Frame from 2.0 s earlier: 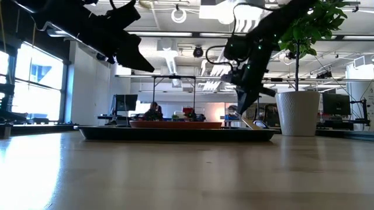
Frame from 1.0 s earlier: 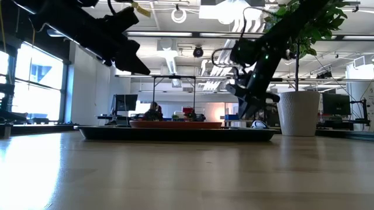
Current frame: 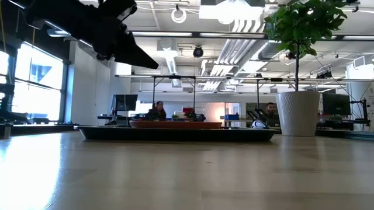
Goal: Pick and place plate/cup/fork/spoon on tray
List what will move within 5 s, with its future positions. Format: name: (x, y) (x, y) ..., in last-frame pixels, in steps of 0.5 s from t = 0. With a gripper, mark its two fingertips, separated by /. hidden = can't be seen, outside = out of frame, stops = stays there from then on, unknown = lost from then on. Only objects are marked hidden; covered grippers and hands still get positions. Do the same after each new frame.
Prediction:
purple plastic cup: hidden hidden hidden hidden hidden hidden (326, 79) (217, 69) (188, 66) (178, 53) (174, 53)
robot's left gripper: (158, 67)/(158, 67) (162, 66)/(163, 66) (164, 67)/(166, 67) (166, 67)/(168, 66) (158, 82)/(160, 81) (154, 87)/(155, 86) (163, 64)/(163, 60) (174, 52)/(176, 37) (174, 29)/(181, 21) (164, 30)/(171, 35) (165, 31)/(170, 35)
robot's right gripper: outside outside outside outside outside outside (333, 50)/(333, 50) (214, 52)/(214, 52) (207, 49)/(207, 49) (190, 39)/(190, 39) (184, 24)/(184, 24)

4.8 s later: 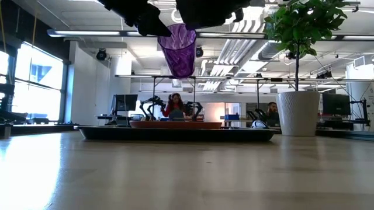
purple plastic cup: (178, 50) (168, 57) (158, 63) (142, 91) (132, 110) (131, 113) stops
robot's left gripper: (165, 30)/(170, 36) (168, 32)/(169, 33) (158, 44)/(158, 45) (136, 79)/(136, 79) (127, 104)/(127, 104) (127, 101)/(129, 101) (136, 71)/(140, 70) (142, 6)/(141, 3) outside (98, 10)/(98, 10) (97, 22)/(97, 22)
robot's right gripper: (187, 27)/(187, 27) (179, 20)/(179, 20) (180, 13)/(182, 14) (197, 42)/(203, 44) (205, 52)/(210, 54) (205, 54)/(211, 55) (207, 88)/(212, 90) (202, 45)/(202, 46) outside (281, 5)/(281, 5) (296, 30)/(296, 30)

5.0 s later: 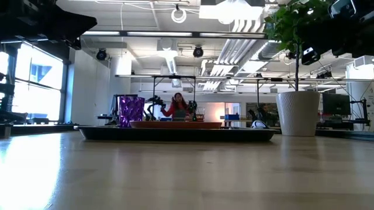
robot's left gripper: (97, 22)/(97, 22) (97, 29)/(97, 29) (98, 62)/(98, 62) (96, 55)/(96, 55) (96, 59)/(96, 59) stops
robot's right gripper: (296, 30)/(296, 30) (296, 31)/(296, 31) (294, 49)/(294, 49) (291, 58)/(291, 58) (294, 74)/(294, 74) stops

